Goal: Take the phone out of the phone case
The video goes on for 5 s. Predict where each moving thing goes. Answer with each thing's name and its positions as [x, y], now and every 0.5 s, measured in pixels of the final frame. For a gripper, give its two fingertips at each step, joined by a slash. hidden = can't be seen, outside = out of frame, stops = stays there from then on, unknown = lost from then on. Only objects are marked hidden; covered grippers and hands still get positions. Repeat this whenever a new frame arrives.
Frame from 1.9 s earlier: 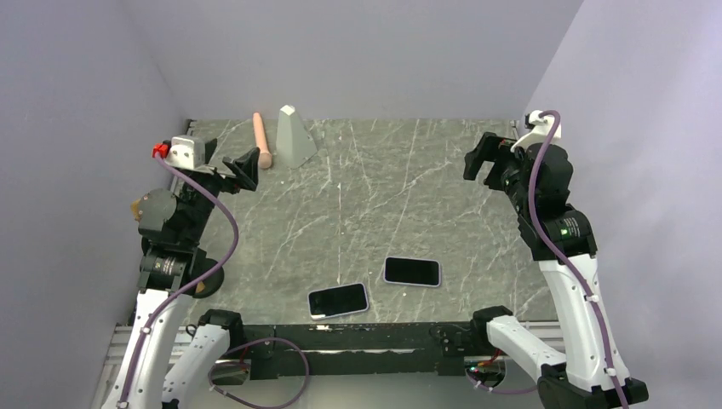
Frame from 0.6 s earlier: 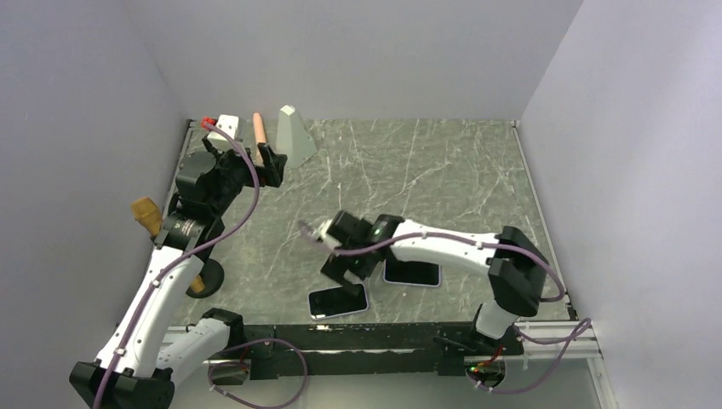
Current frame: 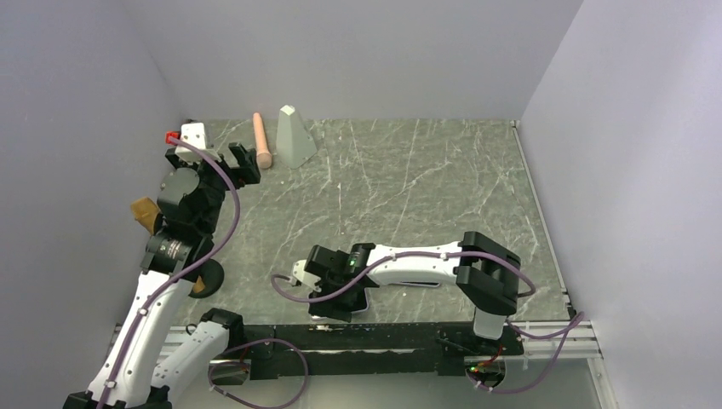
black smartphone: [338, 301] [338, 301] [337, 302] [359, 253] [396, 207] [395, 193] [381, 190] [368, 194] [374, 202] [383, 209] [386, 207]
lavender phone case: [338, 301] [338, 301] [337, 302] [359, 253] [396, 207] [395, 193] [381, 190] [368, 194] [374, 202] [383, 209] [386, 207]
robot's left gripper: [213, 153]/[253, 149] [215, 153]/[254, 149] [219, 153]/[258, 150] [228, 155]/[266, 153] [313, 171]/[335, 178] [353, 201]/[370, 213] [352, 201]/[366, 211] [358, 207]/[361, 210] [363, 213]/[365, 214] [372, 221]/[373, 223] [374, 220]/[374, 221]
robot's right gripper: [339, 317]/[345, 283] [340, 317]/[344, 284] [338, 311]/[342, 288] [352, 259]/[371, 244] [390, 200]/[408, 214] [390, 184]/[401, 204] [375, 182]/[385, 201] [358, 186]/[369, 205] [387, 178]/[410, 190] [400, 198]/[414, 191] [398, 204]/[400, 196]

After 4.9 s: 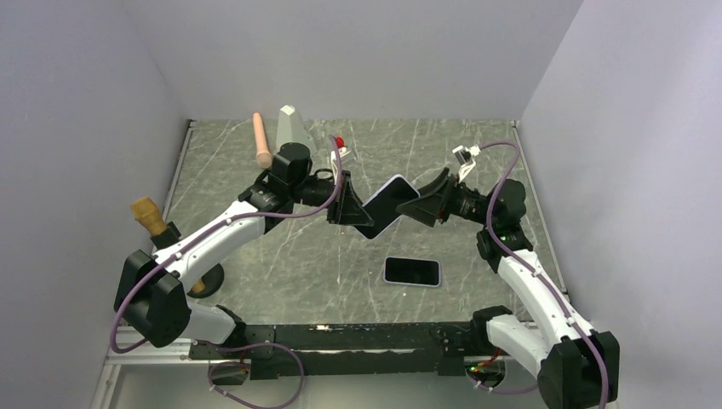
black smartphone: [386, 207] [386, 206] [384, 206] [381, 207] [383, 203] [382, 201] [382, 204] [381, 204] [378, 201] [376, 184] [368, 173]
lavender phone case: [386, 207] [386, 206] [384, 206] [381, 207] [383, 203] [382, 201] [382, 204] [381, 204] [378, 201] [376, 184] [368, 173]
robot's left gripper: [374, 220]/[374, 222] [375, 219]/[375, 221] [374, 220]/[374, 222] [368, 204]/[375, 218] [337, 203]/[350, 212] [345, 213]/[350, 216] [353, 215]/[354, 216] [353, 220]/[353, 221] [349, 219]/[349, 221] [343, 205]/[348, 220] [343, 206]/[346, 218]
robot's right gripper: [398, 206]/[401, 198] [391, 202]/[392, 197] [385, 200]/[385, 199] [382, 201]/[382, 201] [390, 194]/[391, 194] [385, 192]/[385, 192] [385, 195]/[385, 195] [384, 197]/[383, 197] [383, 191]/[381, 192] [386, 173]/[384, 175] [372, 163]/[370, 164]

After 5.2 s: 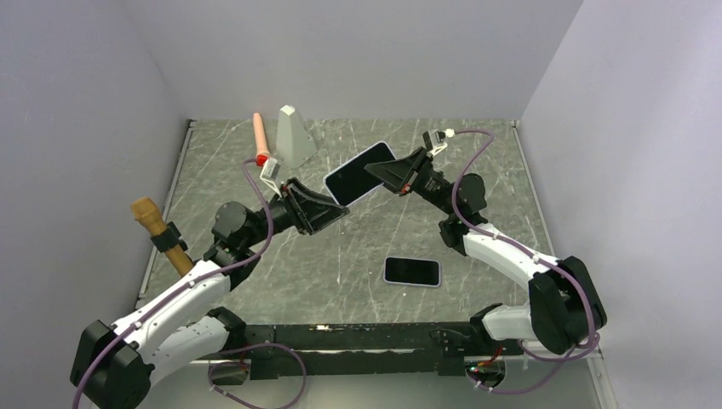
black smartphone: [361, 174] [361, 172] [360, 169] [360, 162] [363, 163] [363, 169] [361, 175] [361, 174] [359, 176] [352, 189] [349, 194]
lavender phone case: [361, 174] [361, 172] [359, 170] [358, 165] [361, 164] [363, 169] [361, 175] [361, 174] [359, 176] [352, 189] [349, 194]
robot's left gripper: [346, 203]/[348, 208] [347, 203]/[348, 204] [345, 200]/[345, 201] [343, 191]/[344, 192] [341, 187]/[343, 190] [325, 209]/[332, 221] [328, 197]/[330, 207] [330, 191]/[332, 198] [331, 190]/[335, 194] [343, 213]/[344, 214] [346, 220]/[346, 221]
robot's right gripper: [366, 165]/[365, 166] [365, 164]/[365, 165] [364, 162]/[363, 163] [366, 154]/[363, 156] [366, 151]/[364, 154] [369, 162]/[368, 164] [368, 165]/[367, 166] [368, 166]/[366, 167] [363, 166]/[362, 166] [350, 184]/[350, 183] [348, 193]/[348, 189]

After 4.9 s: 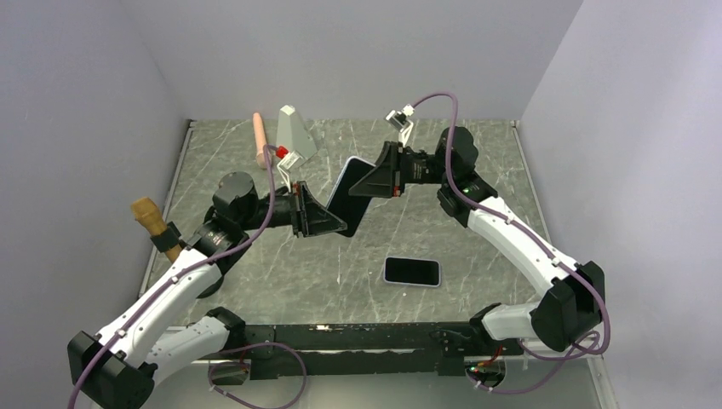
black smartphone: [351, 197] [339, 174] [338, 171] [338, 171] [337, 175] [337, 186] [340, 201] [336, 208] [334, 214] [336, 219] [328, 217]
lavender phone case: [351, 197] [339, 174] [338, 171] [338, 171] [337, 175] [343, 171] [362, 161] [418, 161] [471, 158] [470, 150] [469, 149]
robot's left gripper: [346, 223]/[346, 224] [340, 201]/[340, 201] [339, 198]/[339, 198] [341, 197]/[341, 197] [342, 201]/[342, 201] [339, 204]/[339, 204] [341, 225]/[342, 225] [334, 234]/[335, 233] [333, 237]/[334, 237] [335, 243]/[336, 242] [326, 249]/[328, 248]
robot's right gripper: [349, 192]/[349, 189] [350, 200]/[351, 196] [359, 206]/[357, 201] [347, 211]/[346, 208] [339, 209]/[339, 209] [337, 209]/[337, 209] [353, 192]/[354, 193] [425, 174]/[427, 177] [460, 169]/[461, 172] [461, 158]/[469, 178] [447, 181]/[467, 195]

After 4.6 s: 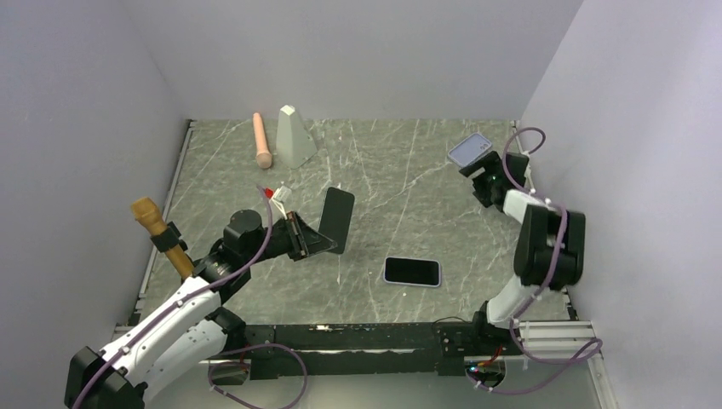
black smartphone: [335, 220] [326, 216] [316, 212] [332, 198] [354, 176] [364, 165] stops
black smartphone in lavender case: [412, 271] [412, 271] [412, 271] [412, 271] [412, 271] [412, 271] [412, 271] [412, 271] [412, 271] [397, 273] [373, 276]
robot's left gripper: [335, 243]/[336, 243] [324, 250]/[326, 249] [322, 227]/[324, 225] [342, 206]/[343, 204] [365, 174]/[365, 172] [379, 168]/[380, 162] [373, 189]/[380, 162] [341, 182]/[363, 163] [292, 149]/[320, 146] [266, 169]/[298, 171] [262, 168]/[295, 169]
robot's right gripper: [462, 170]/[474, 191] [447, 183]/[468, 195] [438, 186]/[460, 196] [437, 196]/[460, 206] [442, 195]/[466, 204] [452, 193]/[477, 202] [449, 194]/[473, 204] [435, 207]/[459, 219] [423, 244]/[445, 261] [407, 254]/[431, 269] [362, 290]/[387, 297]

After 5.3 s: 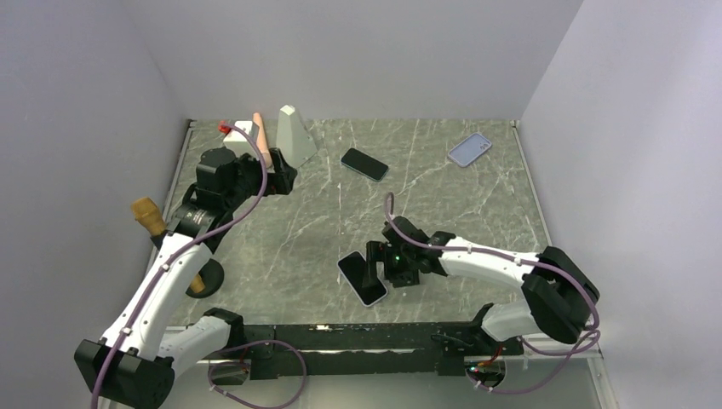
black smartphone in lavender case: [362, 278] [361, 279] [355, 281] [364, 273] [396, 237] [378, 238] [366, 237] [362, 236] [368, 251] [371, 263] [368, 266]
robot's left gripper: [262, 169]/[295, 171] [260, 170]/[294, 172] [258, 170]/[292, 171] [259, 171]/[293, 172] [319, 189]/[336, 193] [351, 209]/[362, 210] [359, 219]/[366, 219] [365, 222]/[366, 222] [378, 239]/[378, 240] [381, 253]/[380, 254] [379, 254]/[378, 255]
robot's right gripper: [364, 284]/[393, 285] [358, 291]/[385, 276] [346, 291]/[373, 273] [345, 289]/[367, 277] [385, 237]/[406, 241] [367, 239]/[387, 239] [354, 236]/[375, 235] [349, 239]/[376, 232] [373, 248]/[380, 243] [375, 262]/[376, 255] [376, 261]/[377, 259]

